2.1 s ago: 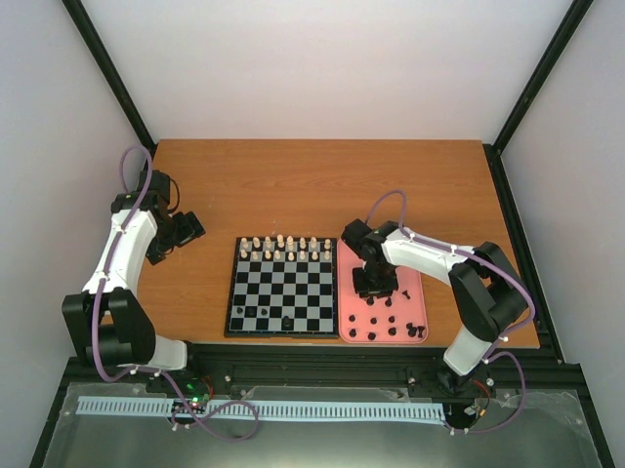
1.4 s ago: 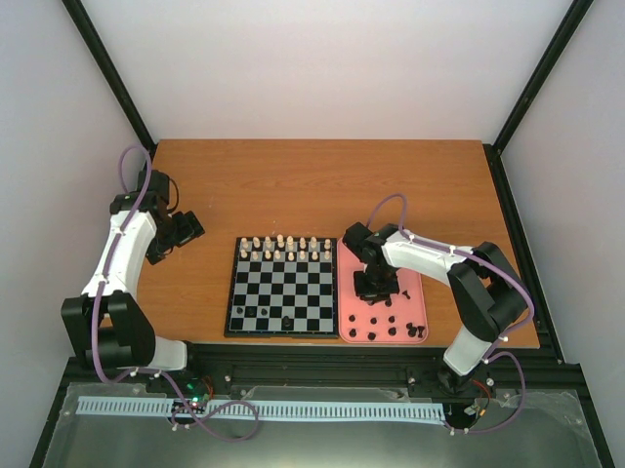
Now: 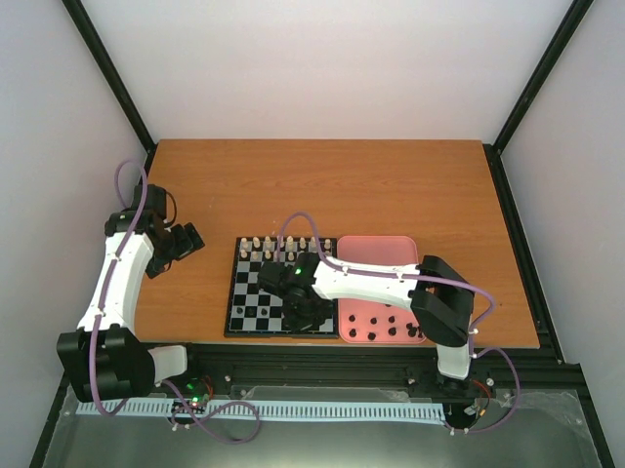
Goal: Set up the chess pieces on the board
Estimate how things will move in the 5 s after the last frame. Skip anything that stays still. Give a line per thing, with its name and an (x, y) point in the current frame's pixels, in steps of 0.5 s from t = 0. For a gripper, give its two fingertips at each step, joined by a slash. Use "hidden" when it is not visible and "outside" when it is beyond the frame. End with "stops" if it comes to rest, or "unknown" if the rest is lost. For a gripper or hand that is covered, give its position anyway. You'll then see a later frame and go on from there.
black chess knight: (388, 302) hidden (388, 302) (388, 302) (388, 302) (388, 302) (388, 302) (389, 302) (373, 305) (330, 315) (317, 319)
robot's right gripper: (306, 327)/(309, 326) (301, 327)/(304, 326) (300, 324)/(302, 323) (297, 326)/(305, 322) (306, 303)/(322, 297) (373, 301)/(389, 300) (382, 301)/(397, 300) (385, 301)/(392, 300) (380, 294)/(382, 294) (323, 309)/(325, 309) (310, 323)/(312, 322)

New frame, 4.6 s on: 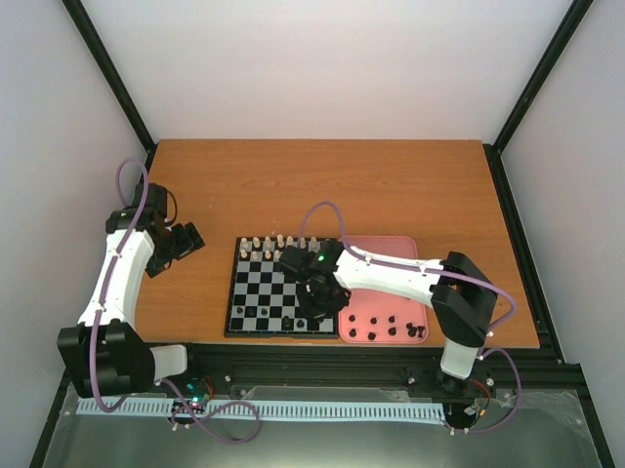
black chess pawn: (352, 318) (352, 318) (352, 318) (352, 318) (352, 318) (352, 318) (352, 318) (352, 318) (353, 317) (351, 313) (304, 297)
robot's right gripper: (318, 317)/(320, 316) (310, 324)/(312, 323) (309, 324)/(311, 324) (309, 324)/(313, 322) (308, 323)/(318, 320) (311, 309)/(325, 304) (353, 308)/(367, 305) (349, 314)/(360, 311) (349, 316)/(355, 315) (351, 312)/(353, 312) (297, 291)/(298, 290)

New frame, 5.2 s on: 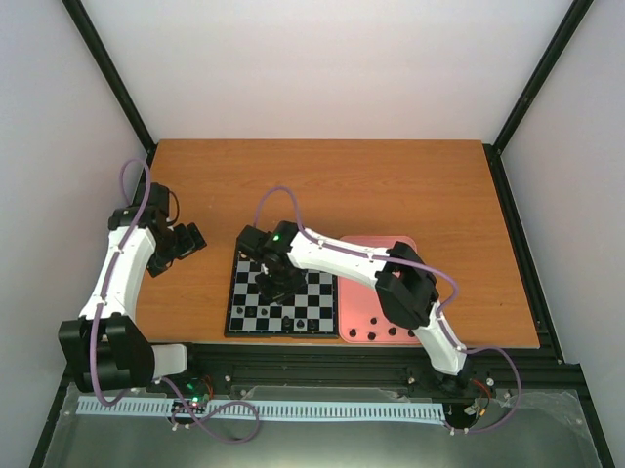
robot's right gripper: (277, 300)/(279, 299) (277, 306)/(279, 306) (272, 307)/(274, 307) (271, 308)/(274, 307) (271, 309)/(275, 307) (269, 307)/(281, 302) (324, 289)/(338, 285) (366, 311)/(381, 310) (367, 320)/(377, 319) (371, 322)/(375, 322) (357, 295)/(359, 295)

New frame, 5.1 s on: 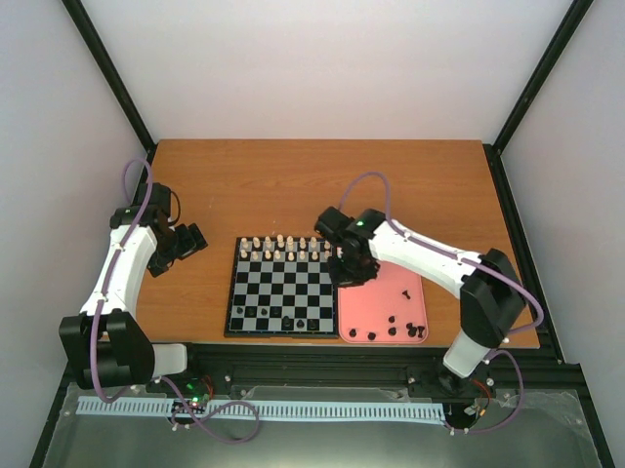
robot's right gripper: (344, 285)/(346, 285) (294, 302)/(296, 302) (288, 308)/(290, 307) (286, 311)/(288, 311) (284, 313)/(288, 311) (283, 312)/(291, 309) (283, 305)/(297, 300) (297, 283)/(311, 279) (289, 293)/(294, 292) (284, 302)/(288, 301) (279, 306)/(282, 305)

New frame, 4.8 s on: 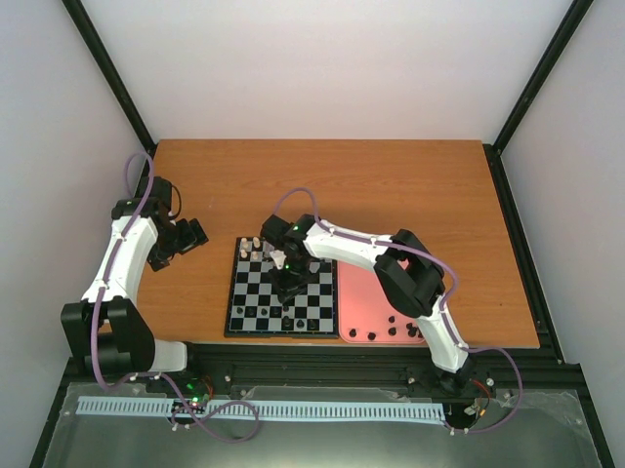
robot's right gripper: (280, 302)/(283, 301) (277, 307)/(280, 306) (279, 307)/(283, 306) (282, 307)/(285, 305) (284, 306)/(287, 304) (284, 298)/(291, 295) (316, 277)/(332, 273) (369, 315)/(388, 313) (388, 322)/(406, 322) (388, 319)/(399, 319) (391, 317)/(395, 317)

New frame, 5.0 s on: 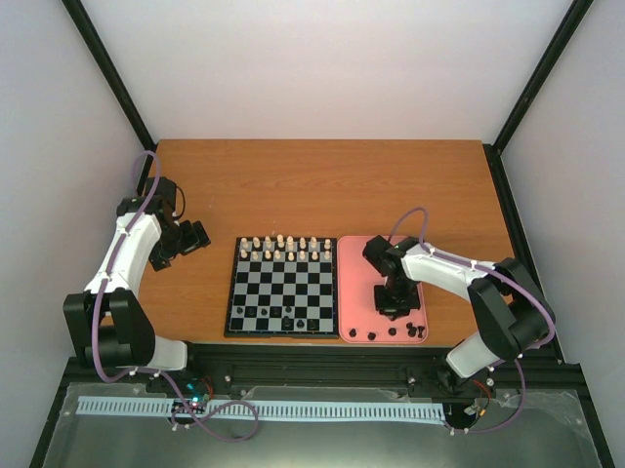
black chess pawn: (392, 317) (379, 298) (378, 300) (344, 297) (314, 295) (301, 304) (299, 309) stops
robot's right gripper: (391, 317)/(394, 316) (378, 297)/(380, 297) (377, 300)/(379, 300) (343, 287)/(345, 287) (309, 296)/(311, 295) (299, 306)/(301, 305) (297, 310)/(299, 309) (297, 311)/(301, 309) (296, 312)/(303, 309) (294, 305)/(306, 299) (364, 286)/(379, 285)

